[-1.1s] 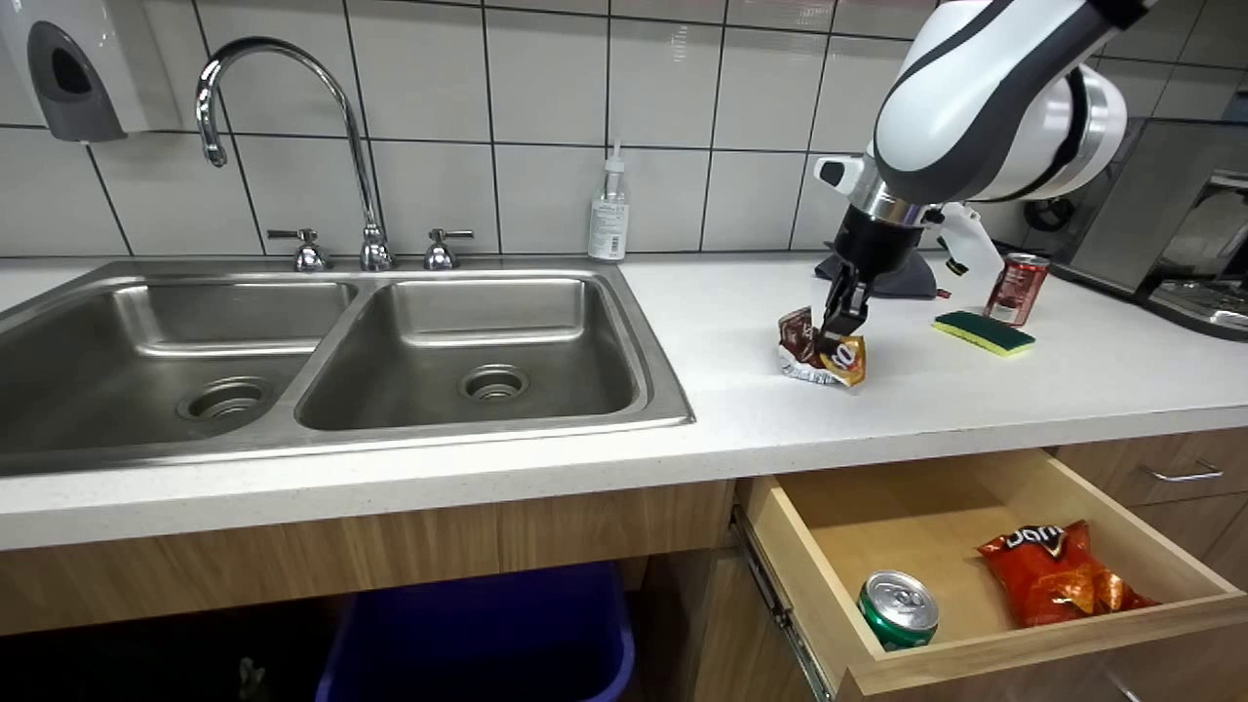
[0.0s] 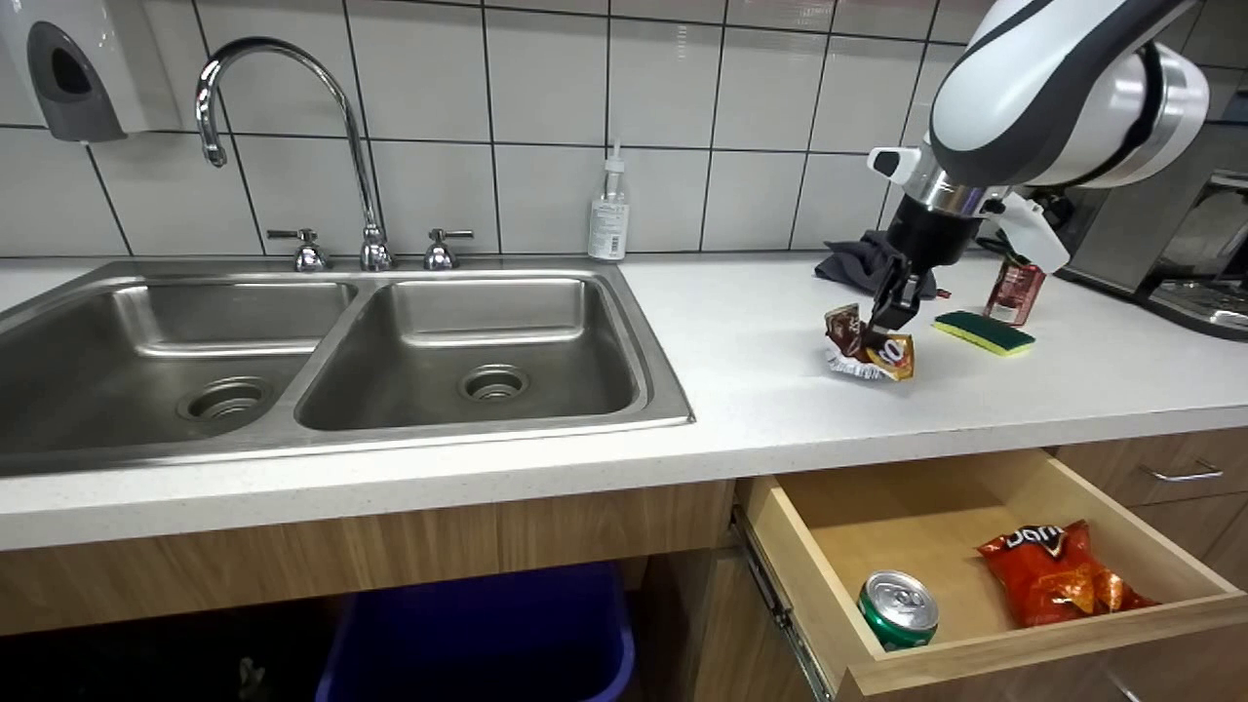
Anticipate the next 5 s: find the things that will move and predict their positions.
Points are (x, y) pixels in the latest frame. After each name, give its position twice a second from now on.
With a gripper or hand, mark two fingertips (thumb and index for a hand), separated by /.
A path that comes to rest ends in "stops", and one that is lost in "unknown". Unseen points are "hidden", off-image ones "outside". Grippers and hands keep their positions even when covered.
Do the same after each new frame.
brown and yellow snack bag: (868, 347) (907, 353) (946, 360) (981, 373) (1002, 413) (1022, 453) (1027, 483) (1017, 505) (1008, 523) (987, 555) (965, 589)
gripper: (869, 345)/(869, 345) (902, 340)/(902, 340) (940, 346)/(940, 346) (984, 369)/(984, 370) (1015, 413)/(1016, 414) (1031, 449)/(1031, 449) (1030, 487)/(1031, 488) (1020, 512)/(1020, 513) (1003, 519)/(1004, 519) (995, 509)/(1001, 536) (997, 480)/(1010, 539)

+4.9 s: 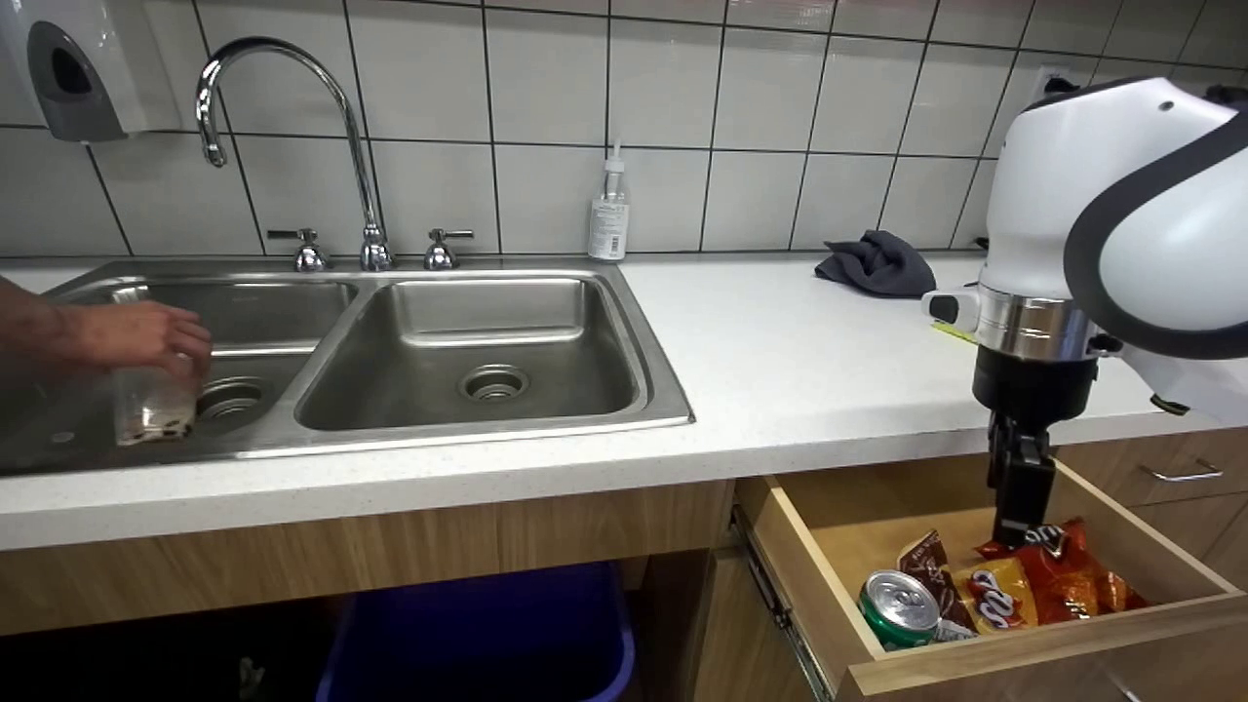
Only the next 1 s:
clear plastic container: (152, 371) (162, 384) (172, 396)
human hand: (187, 382)/(207, 363) (169, 384)/(212, 382) (151, 385)/(216, 402)
gripper: (995, 489)/(1007, 541) (1005, 453)/(1007, 510) (1015, 420)/(999, 469)

